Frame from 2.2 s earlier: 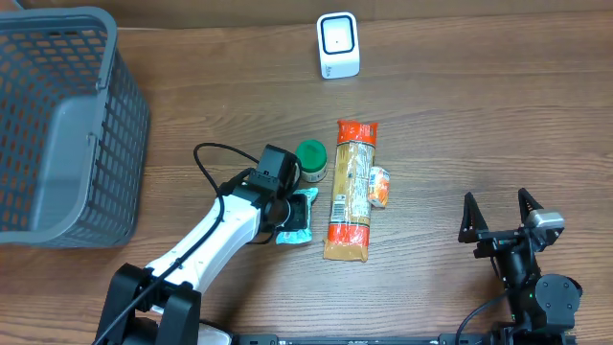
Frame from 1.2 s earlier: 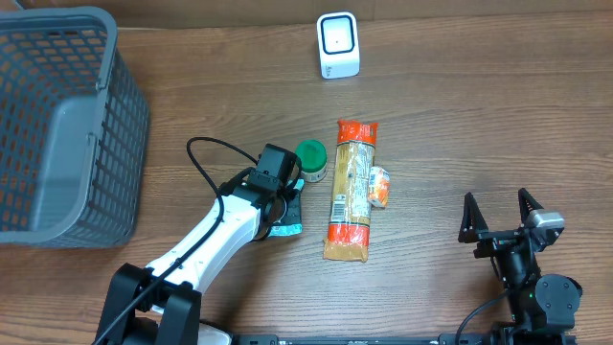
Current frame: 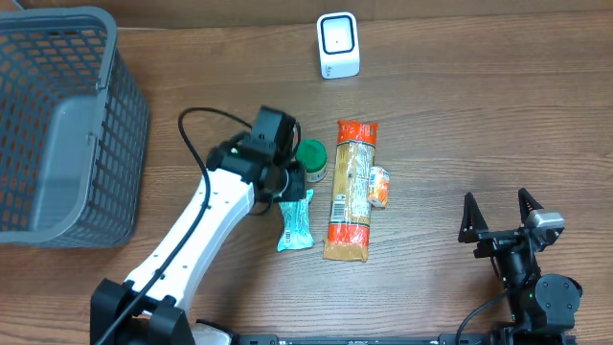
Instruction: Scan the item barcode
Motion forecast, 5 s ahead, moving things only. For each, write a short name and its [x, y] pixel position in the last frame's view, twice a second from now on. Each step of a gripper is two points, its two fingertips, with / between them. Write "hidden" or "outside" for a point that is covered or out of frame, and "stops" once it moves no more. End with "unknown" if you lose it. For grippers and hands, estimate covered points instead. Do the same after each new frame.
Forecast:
teal snack packet: [296, 219] [296, 219] [297, 219] [294, 221] [290, 226] stops
robot's left gripper: [287, 193]/[301, 192] [292, 216]/[295, 216] [295, 225]/[300, 224] [285, 230]/[309, 228] [298, 206]/[299, 206] [295, 227]/[299, 227] [299, 229]/[306, 228] [289, 225]/[289, 225] [291, 244]/[291, 244] [284, 204]/[284, 204] [190, 144]/[195, 143]

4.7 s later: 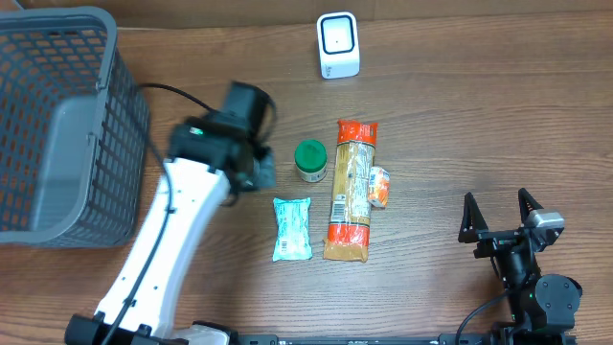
robot's left gripper: [251, 180]/[252, 180] [150, 134]/[157, 130] [103, 126]/[134, 107] [87, 119]/[131, 93] [33, 127]/[82, 90] [6, 162]/[49, 118] stops
robot's right gripper: [469, 195]/[520, 190] [469, 195]/[520, 190] [469, 195]/[520, 190] [469, 195]/[520, 190] [469, 195]/[520, 190] [469, 195]/[519, 190] [474, 193]/[525, 190] [470, 194]/[516, 191] [493, 179]/[546, 176] [468, 162]/[518, 169] [448, 168]/[491, 184]

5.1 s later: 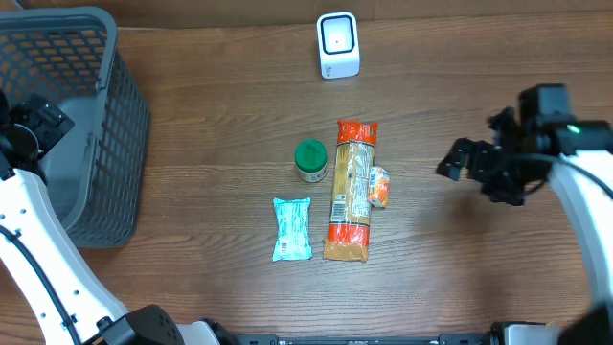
robot's right gripper: [439, 171]/[482, 187] [419, 188]/[422, 189] [395, 183]/[411, 188] [375, 198]/[387, 200] [390, 187]/[402, 191] [390, 185]/[401, 189] [391, 194]/[399, 198] [383, 186]/[390, 190] [375, 196]/[380, 198] [380, 190]/[388, 193] [386, 186]/[399, 191]

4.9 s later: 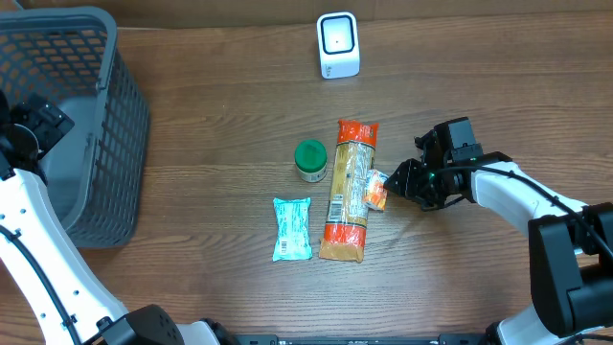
small orange tissue pack: [375, 190] [373, 192] [382, 186] [403, 173] [398, 189] [388, 208] [380, 210] [380, 210] [381, 209] [382, 206] [388, 193]
robot's right gripper: [386, 187]/[399, 192] [378, 190]/[385, 193] [384, 189]/[384, 189] [418, 174]/[418, 174] [422, 173]/[422, 173] [429, 169]/[429, 169] [425, 188]/[439, 189] [387, 231]/[388, 231] [386, 226]/[386, 226] [392, 227]/[392, 227] [407, 214]/[407, 214]

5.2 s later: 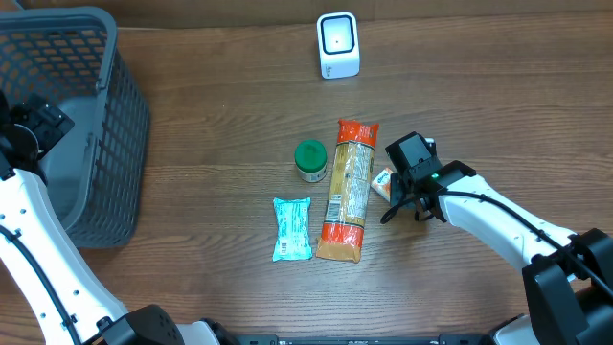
small orange tissue pack: [390, 188] [392, 187] hidden hidden hidden hidden hidden hidden hidden hidden [387, 166]
robot's right gripper: [409, 191]/[413, 191] [404, 173]/[425, 169] [373, 189]/[387, 182] [377, 192]/[390, 184] [378, 193]/[390, 186] [383, 196]/[395, 189] [382, 195]/[392, 188] [381, 195]/[391, 187] [389, 193]/[389, 193] [381, 184]/[381, 184] [393, 176]/[393, 176]

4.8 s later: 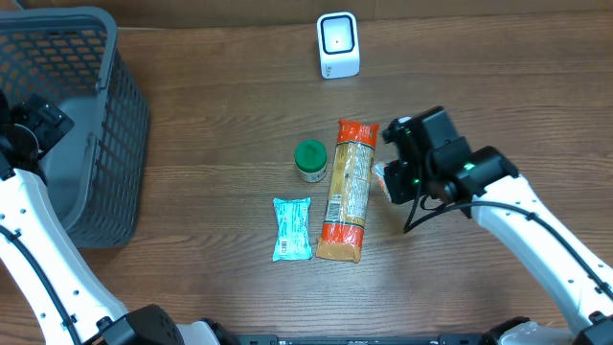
small orange tissue pack: [386, 181] [388, 143] [351, 50] [324, 34] [331, 32] [337, 28] [333, 24] [332, 32] [368, 34] [432, 83] [491, 154]
robot's right gripper: [388, 179]/[388, 179] [391, 142]/[391, 142] [352, 48]/[352, 48] [326, 31]/[326, 31] [333, 28]/[333, 28] [340, 23]/[340, 23] [337, 20]/[337, 21] [336, 27]/[336, 27] [371, 29]/[371, 29] [445, 69]/[445, 69] [508, 150]/[508, 150]

